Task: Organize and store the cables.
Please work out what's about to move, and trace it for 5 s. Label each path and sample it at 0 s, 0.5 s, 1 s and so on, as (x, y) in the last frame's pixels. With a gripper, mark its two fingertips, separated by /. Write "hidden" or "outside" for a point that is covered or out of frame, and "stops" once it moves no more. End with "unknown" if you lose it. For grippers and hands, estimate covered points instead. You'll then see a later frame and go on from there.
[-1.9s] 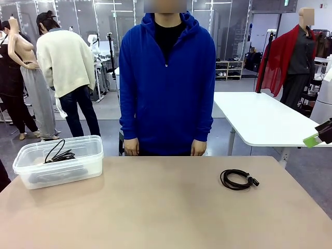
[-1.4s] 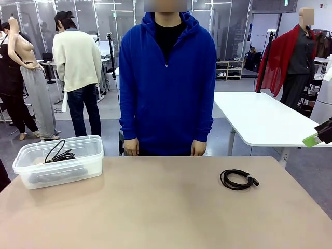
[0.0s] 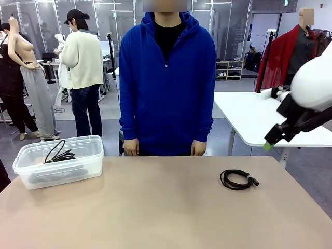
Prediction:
coiled black cable: (239, 179) (239, 179) (239, 179) (239, 179) (239, 179) (239, 179) (240, 176) (242, 169) (244, 161) (244, 161) (231, 163)
robot's right gripper: (285, 142)/(266, 149) (277, 157)/(257, 162) (270, 166)/(250, 169) (262, 175)/(243, 177) (260, 175)/(243, 177) (256, 178)/(244, 179) (252, 178)/(248, 179) (257, 172)/(253, 172) (259, 159)/(255, 160) (260, 162)/(255, 162) (246, 162)/(242, 163)

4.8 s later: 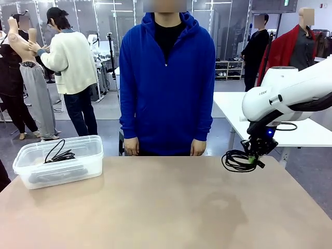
coiled black cable: (242, 161) (216, 166) (196, 174) (173, 183) (162, 191) (161, 195) stops
robot's left gripper: outside outside outside outside outside outside outside outside outside (24, 150)/(14, 142) (60, 156)/(42, 150)
robot's right gripper: (256, 162)/(252, 162) (230, 165)/(226, 166) (210, 173)/(205, 174) (185, 181)/(181, 182) (175, 190)/(171, 191) (175, 189)/(169, 190) (181, 186)/(165, 190) (185, 181)/(164, 186) (198, 172)/(178, 178) (224, 164)/(207, 171) (251, 159)/(236, 166)

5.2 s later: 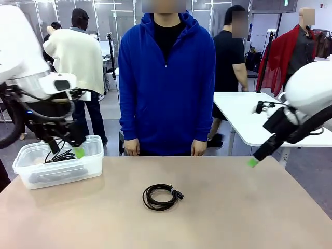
robot's left gripper: (78, 157)/(56, 152) (114, 165)/(90, 160) (123, 164)/(100, 159) (123, 164)/(100, 159) (152, 162)/(128, 160) (183, 166)/(158, 166) (194, 171)/(168, 171) (196, 174)/(170, 175) (195, 178)/(169, 179) (190, 179)/(166, 178) (186, 177)/(164, 178)
robot's right gripper: (261, 156)/(249, 165) (286, 148)/(278, 158) (294, 148)/(285, 159) (294, 148)/(285, 159) (314, 148)/(311, 162) outside outside stops

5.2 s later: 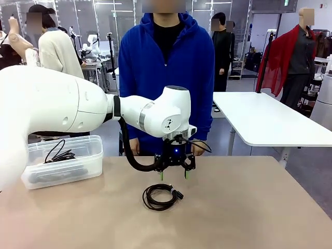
coiled black cable: (162, 197) (162, 197) (162, 197) (162, 197) (162, 197) (159, 194) (154, 181) (150, 175) (150, 175) (144, 172) (116, 166)
robot's left gripper: (186, 177)/(164, 178) (188, 179)/(166, 180) (188, 188)/(167, 190) (183, 192)/(170, 193) (178, 191)/(169, 192) (174, 191)/(170, 191) (174, 181)/(169, 181) (168, 175)/(164, 175) (169, 174)/(164, 173) (167, 169)/(163, 169) (150, 157)/(146, 156)

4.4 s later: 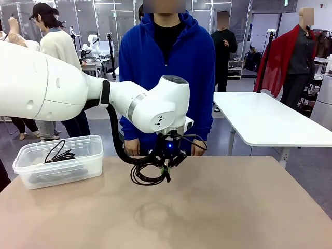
coiled black cable: (150, 174) (122, 167) (94, 161) (82, 159) (80, 158) (65, 147) (38, 140) (35, 140) (38, 140) (45, 146) (54, 156)
robot's left gripper: (168, 172)/(164, 172) (156, 158)/(151, 158) (118, 158)/(113, 157) (100, 160)/(96, 159) (102, 161)/(98, 161) (87, 147)/(82, 146) (58, 140)/(54, 139) (51, 137)/(47, 137) (52, 133)/(49, 134) (61, 140)/(57, 141) (68, 151)/(64, 152)

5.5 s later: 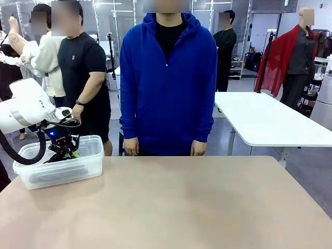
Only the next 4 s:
robot's left gripper: (77, 157)/(72, 158) (80, 156)/(69, 159) (84, 152)/(66, 159) (84, 152)/(66, 159) (84, 152)/(66, 159) (84, 152)/(66, 159) (83, 147)/(64, 154) (71, 146)/(52, 147) (71, 146)/(53, 147)

